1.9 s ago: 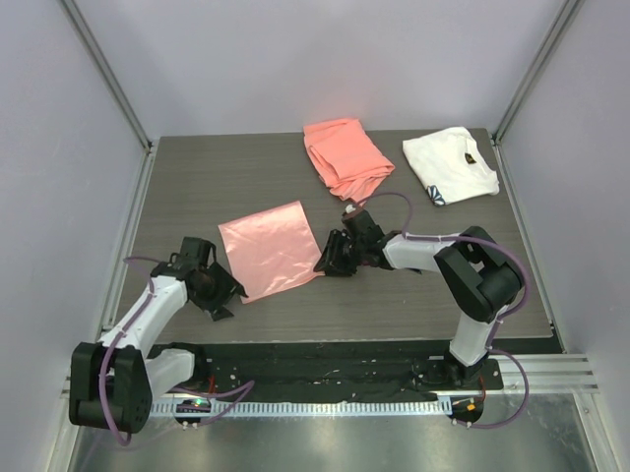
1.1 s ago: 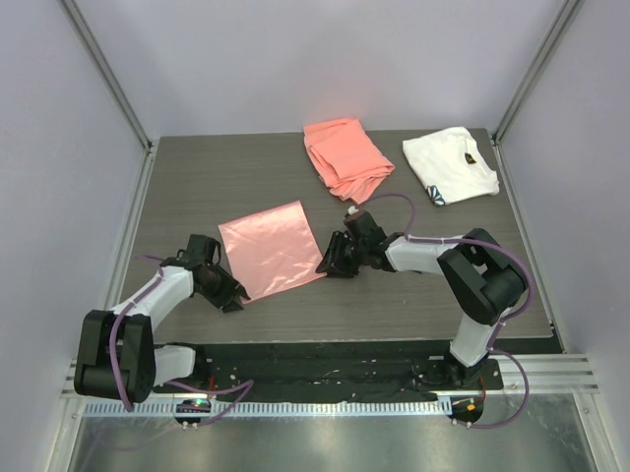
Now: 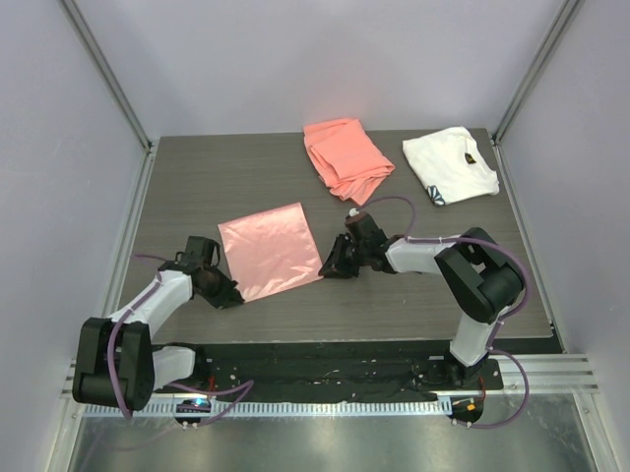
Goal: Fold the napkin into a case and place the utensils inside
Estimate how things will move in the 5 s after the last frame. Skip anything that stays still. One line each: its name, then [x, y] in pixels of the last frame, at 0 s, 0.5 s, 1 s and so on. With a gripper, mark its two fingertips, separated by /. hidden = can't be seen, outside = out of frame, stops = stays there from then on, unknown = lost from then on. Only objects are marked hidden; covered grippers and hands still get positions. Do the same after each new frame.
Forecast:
pink satin napkin: [272, 252] [274, 249] [276, 247] [275, 238] [272, 221] [273, 225] [275, 239] [276, 246] stops
robot's left gripper: [241, 300]/[242, 300] [241, 291]/[241, 291] [238, 271]/[238, 271] [220, 191]/[220, 191] [224, 157]/[224, 157] [228, 177]/[228, 177] [236, 240]/[236, 240] [236, 267]/[236, 267] [234, 279]/[234, 279] [234, 288]/[234, 288] [235, 291]/[235, 291]
robot's right gripper: [321, 274]/[324, 275] [326, 278]/[326, 278] [322, 266]/[322, 266] [291, 174]/[291, 174] [290, 149]/[290, 149] [297, 179]/[297, 179] [315, 227]/[316, 227] [314, 263]/[314, 263] [320, 268]/[320, 268] [320, 272]/[321, 272] [321, 274]/[321, 275]

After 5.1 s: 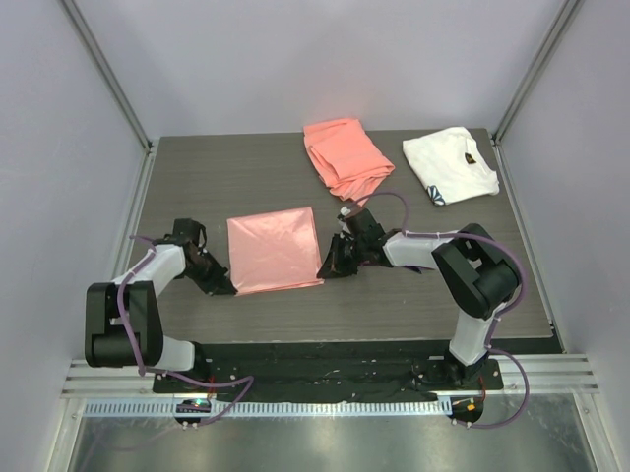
pink satin napkin: [275, 251] [274, 252] [274, 252] [275, 251] [277, 250] [277, 247] [279, 247] [280, 243] [278, 238] [274, 233] [274, 232]
robot's left gripper: [235, 291]/[235, 291] [235, 294]/[235, 294] [223, 274]/[226, 271] [246, 285]/[246, 285] [247, 285]/[247, 285] [250, 283]/[250, 283] [254, 221]/[254, 221] [254, 221]/[254, 221] [250, 217]/[250, 217] [247, 210]/[247, 209] [237, 203]/[237, 203]
robot's right gripper: [321, 275]/[321, 275] [321, 276]/[321, 276] [321, 276]/[321, 276] [315, 265]/[328, 267] [288, 245]/[291, 245] [305, 212]/[306, 212] [291, 203]/[297, 205] [268, 211]/[270, 211] [282, 192]/[283, 193] [297, 180]/[298, 180] [270, 182]/[271, 182]

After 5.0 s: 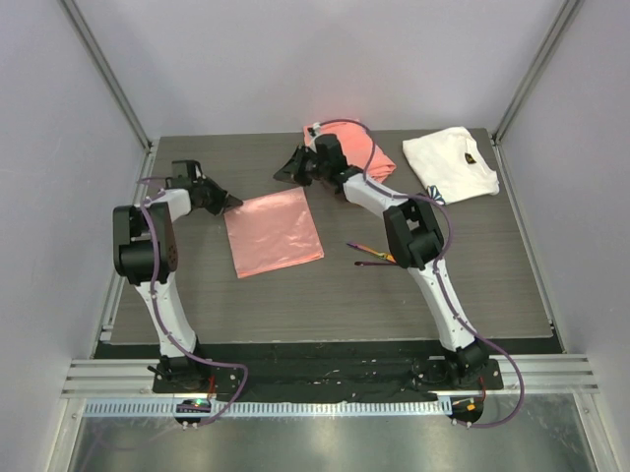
robot's left gripper: [241, 202]/[241, 202] [229, 207]/[229, 207] [225, 204]/[225, 203] [227, 208]/[227, 208] [228, 213]/[228, 213] [227, 213]/[227, 213] [227, 213]/[227, 213] [220, 220]/[231, 200] [235, 228]/[236, 226] [254, 254]/[262, 234] [252, 254]/[259, 230]
robot's right gripper: [274, 178]/[275, 179] [283, 201]/[284, 202] [290, 190]/[293, 190] [232, 221]/[233, 221] [230, 243]/[230, 243] [235, 254]/[235, 254] [239, 271]/[241, 271] [239, 250]/[251, 253] [244, 184]/[258, 192] [244, 192]/[258, 200] [254, 181]/[269, 191]

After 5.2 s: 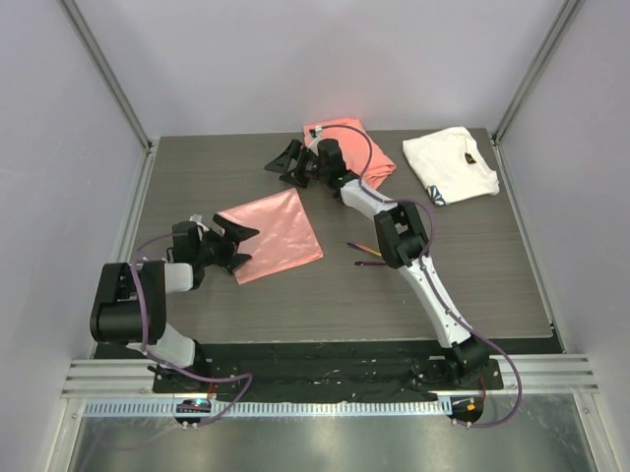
robot's left gripper: [249, 255]/[256, 231] [235, 183]/[239, 167] [246, 190]/[248, 175] [258, 204]/[262, 191] [252, 196]/[257, 182] [256, 193]/[268, 180] [266, 240]/[285, 232] [273, 251]/[292, 243] [275, 252]/[294, 244] [281, 252]/[301, 246] [282, 253]/[301, 247]
robot's right gripper: [265, 170]/[279, 179] [268, 164]/[284, 173] [259, 206]/[275, 215] [259, 220]/[275, 229] [271, 236]/[286, 245] [299, 228]/[318, 232] [320, 243]/[330, 244] [312, 241]/[320, 243] [311, 245]/[317, 246] stops

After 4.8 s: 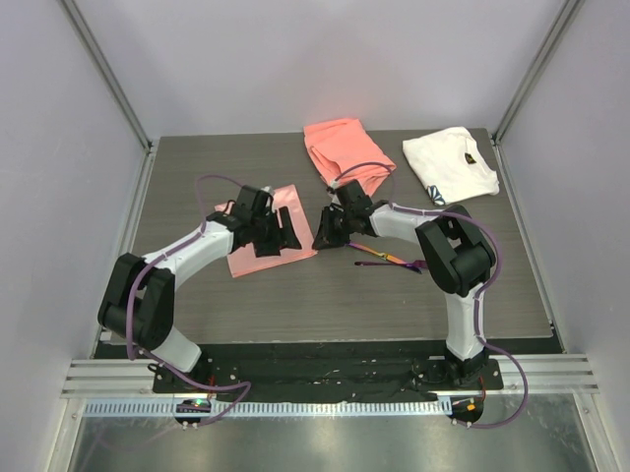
robot's left gripper: [281, 252]/[300, 246] [282, 254]/[303, 248] [284, 241]/[301, 240] [285, 235]/[295, 236] [267, 226]/[267, 226] [248, 220]/[248, 220] [236, 206]/[236, 206] [235, 211]/[235, 211] [228, 211]/[228, 211] [229, 215]/[229, 215] [230, 217]/[230, 217]
robot's right gripper: [313, 247]/[316, 248] [314, 247]/[314, 247] [303, 234]/[303, 234] [299, 226]/[299, 226] [301, 227]/[318, 233] [299, 244]/[304, 245] [303, 248]/[306, 249] [302, 248]/[305, 249] [302, 248]/[305, 249] [302, 247]/[305, 248] [280, 215]/[288, 217]

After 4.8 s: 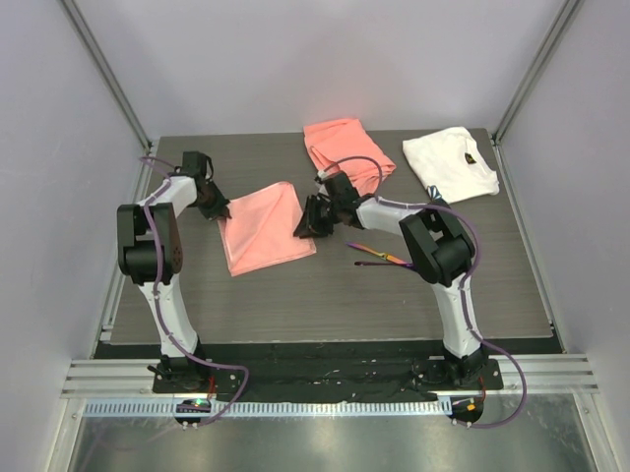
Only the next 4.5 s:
robot's left gripper: [229, 217]/[229, 217] [230, 217]/[230, 217] [231, 217]/[231, 217] [231, 216]/[231, 216] [223, 220]/[231, 215] [224, 235]/[230, 231] [231, 254]/[233, 252] [225, 260]/[233, 252] [211, 214]/[215, 211] [214, 213]/[218, 210]
robot's right gripper: [295, 235]/[300, 237] [272, 208]/[281, 210] [260, 189]/[262, 190] [270, 192]/[271, 192] [273, 192]/[273, 192] [265, 190]/[266, 190] [254, 197]/[255, 198] [257, 209]/[259, 210] [265, 217]/[269, 218] [277, 238]/[281, 239]

